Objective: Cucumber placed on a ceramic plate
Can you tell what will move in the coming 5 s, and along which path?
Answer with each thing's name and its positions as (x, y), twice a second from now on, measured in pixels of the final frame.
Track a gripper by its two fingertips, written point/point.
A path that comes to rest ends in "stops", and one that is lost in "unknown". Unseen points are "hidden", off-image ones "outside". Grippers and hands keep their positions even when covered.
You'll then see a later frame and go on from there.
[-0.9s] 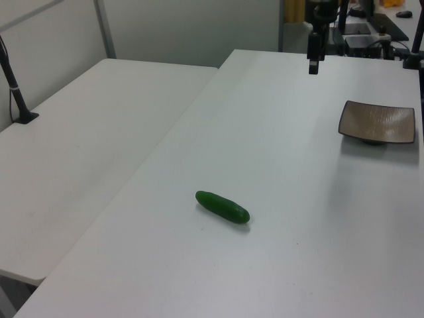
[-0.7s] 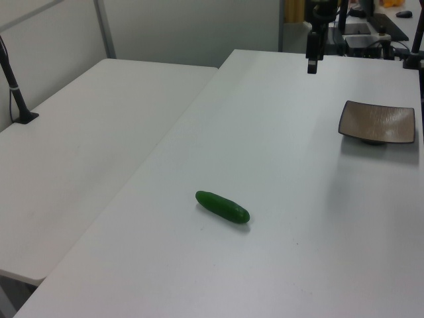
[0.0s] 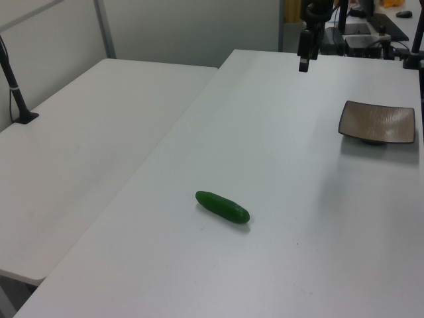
green cucumber: (223, 207) (223, 207) (223, 207) (223, 207) (223, 207) (220, 202) (223, 174) (257, 144) (300, 109) (338, 96) (367, 96)
gripper: (313, 61)/(304, 72) (290, 83)/(271, 91) (258, 128)/(238, 139) (243, 170)/(224, 187) (236, 198)/(218, 218) (227, 207)/(219, 215) (226, 175)/(218, 182) (261, 146)/(256, 155) (301, 111)/(298, 119) (343, 99)/(342, 107) (372, 98)/(371, 104)

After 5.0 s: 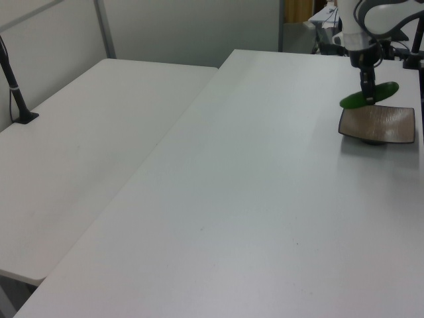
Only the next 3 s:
green cucumber: (369, 95) (378, 124) stops
gripper: (373, 99)/(372, 105) (378, 107)/(377, 118) (370, 93)/(368, 107) (342, 51)/(332, 58) (314, 56)/(304, 70) (309, 62)/(298, 76) (309, 63)/(299, 75)

